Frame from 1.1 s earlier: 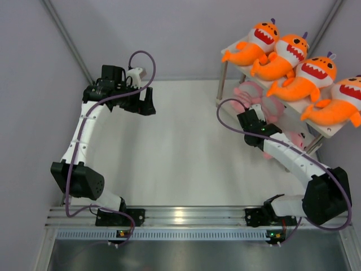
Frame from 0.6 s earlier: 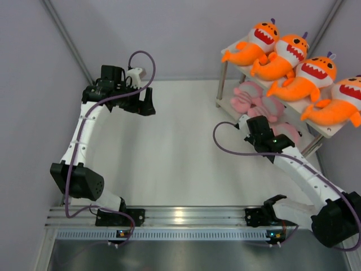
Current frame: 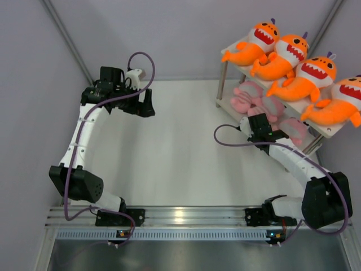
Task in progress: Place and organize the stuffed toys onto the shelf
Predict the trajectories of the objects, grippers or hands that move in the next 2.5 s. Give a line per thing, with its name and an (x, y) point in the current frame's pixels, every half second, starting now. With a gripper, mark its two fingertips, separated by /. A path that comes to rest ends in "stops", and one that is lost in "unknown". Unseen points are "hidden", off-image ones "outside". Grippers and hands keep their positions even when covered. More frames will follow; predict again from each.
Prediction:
robot's left gripper: (138, 108)/(154, 113) (138, 110)/(154, 114) (133, 120)/(150, 125) (124, 137)/(142, 144) (113, 147)/(133, 154) (109, 147)/(129, 153)
robot's right gripper: (272, 140)/(272, 140) (267, 144)/(276, 131) (227, 139)/(240, 121) (213, 155)/(228, 141) (215, 154)/(232, 140) (215, 152)/(232, 138)

